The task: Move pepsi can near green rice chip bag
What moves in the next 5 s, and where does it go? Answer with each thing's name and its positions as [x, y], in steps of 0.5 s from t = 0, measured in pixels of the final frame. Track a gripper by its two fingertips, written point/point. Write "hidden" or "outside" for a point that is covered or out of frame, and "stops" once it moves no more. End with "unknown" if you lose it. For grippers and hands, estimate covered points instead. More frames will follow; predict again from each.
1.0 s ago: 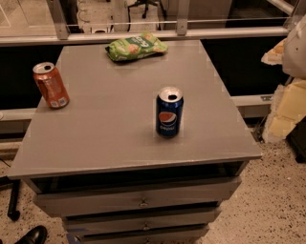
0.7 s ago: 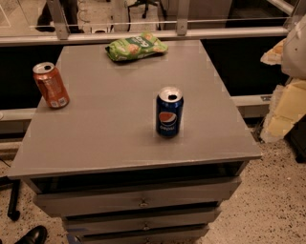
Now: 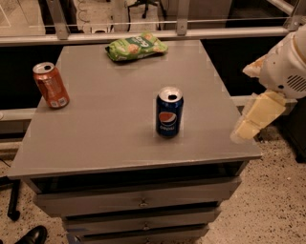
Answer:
blue pepsi can: [169, 112] [169, 112] [169, 112] [169, 113] [167, 113] [169, 106] [173, 97] [179, 88] [178, 83] [174, 71] [168, 56]
robot gripper: [236, 138]/[244, 71] [197, 139]/[216, 84] [174, 140]/[197, 90] [160, 136]/[181, 95] [153, 123]/[164, 102] [157, 113]/[167, 95] [161, 104]/[171, 86] [167, 94]/[176, 77] [167, 90]/[176, 73] [163, 76]/[172, 62] [158, 60]/[167, 48]

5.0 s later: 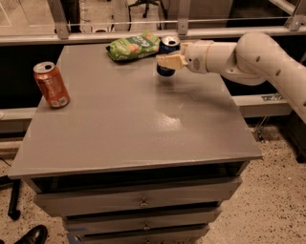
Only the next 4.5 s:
blue pepsi can: [168, 56] [165, 41] [164, 33] [164, 40] [162, 44] [161, 46] stops
robot gripper: [158, 60]/[167, 48] [156, 46]/[164, 35] [154, 38]/[163, 26] [156, 44]/[163, 33] [154, 49]/[162, 37] [153, 49]/[161, 38] [153, 50]/[161, 39] [152, 57]/[166, 38] [153, 64]/[177, 38] [165, 65]/[192, 38]

